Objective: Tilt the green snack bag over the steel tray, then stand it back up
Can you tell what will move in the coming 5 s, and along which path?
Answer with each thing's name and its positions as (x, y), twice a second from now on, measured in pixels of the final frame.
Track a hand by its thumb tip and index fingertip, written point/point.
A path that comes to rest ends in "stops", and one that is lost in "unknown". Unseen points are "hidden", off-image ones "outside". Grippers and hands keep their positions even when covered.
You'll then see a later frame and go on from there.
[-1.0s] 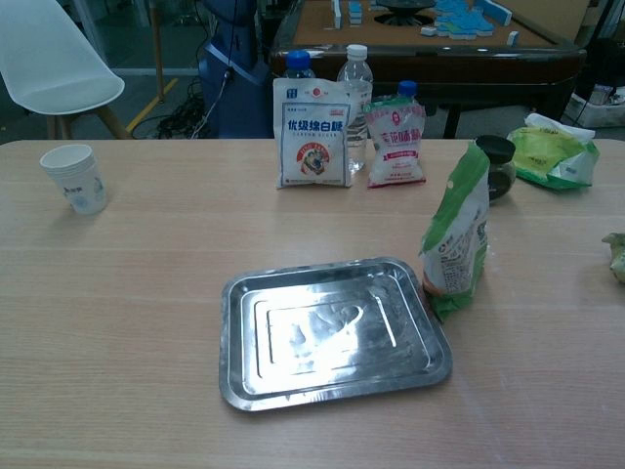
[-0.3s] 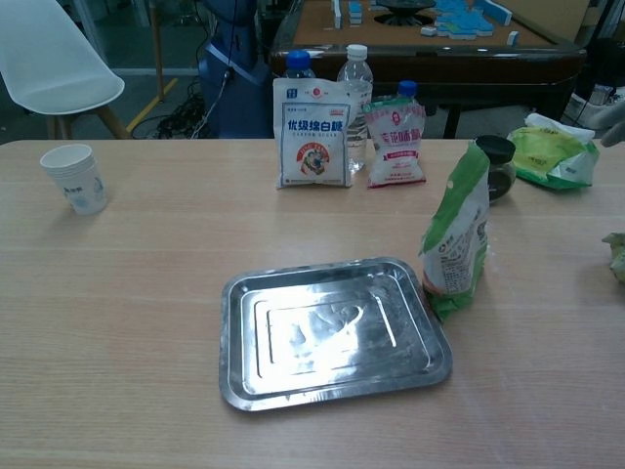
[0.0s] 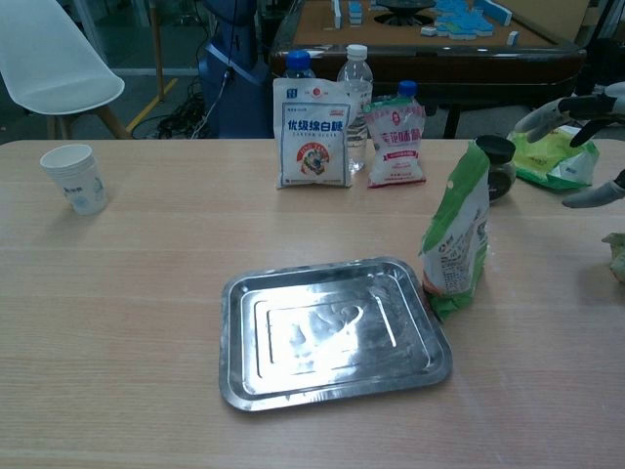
green and white snack bag: (457, 234) (457, 234) (459, 243) (467, 238) (467, 237) (468, 237) (470, 238) (453, 233) (436, 223) (431, 244) (431, 272)
robot hand: (564, 202)/(518, 127) (482, 216)/(445, 154) (488, 253)/(455, 189) (528, 272)/(481, 208) (503, 270)/(470, 211) (485, 273)/(468, 222) (472, 253)/(469, 218) (453, 231)/(451, 198) (430, 213)/(429, 182) (414, 230)/(413, 199) (403, 245)/(409, 222)

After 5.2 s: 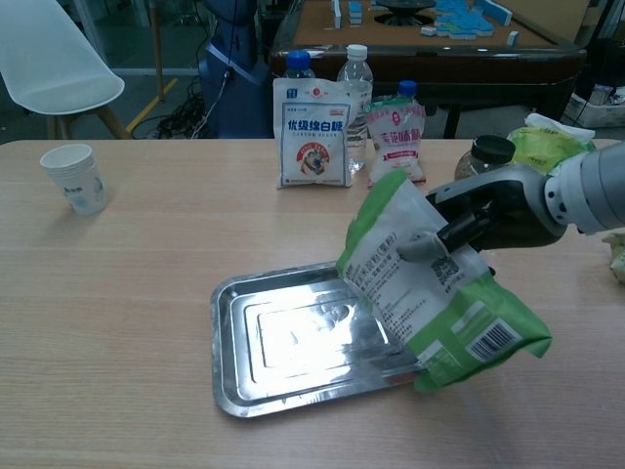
green and white snack bag: (432, 285) (427, 299) (431, 282) (438, 239) (450, 223) (448, 222) (450, 212) (452, 218) (462, 242) (475, 254) (483, 258)
robot hand: (399, 251)/(410, 233) (393, 257)/(408, 246) (399, 248)/(411, 233) (417, 221)/(421, 198) (438, 211)/(441, 189) (440, 208)/(445, 186) (444, 198)/(449, 177) (444, 205)/(450, 185) (458, 246)/(466, 210) (500, 277)/(505, 233) (553, 294)/(550, 254)

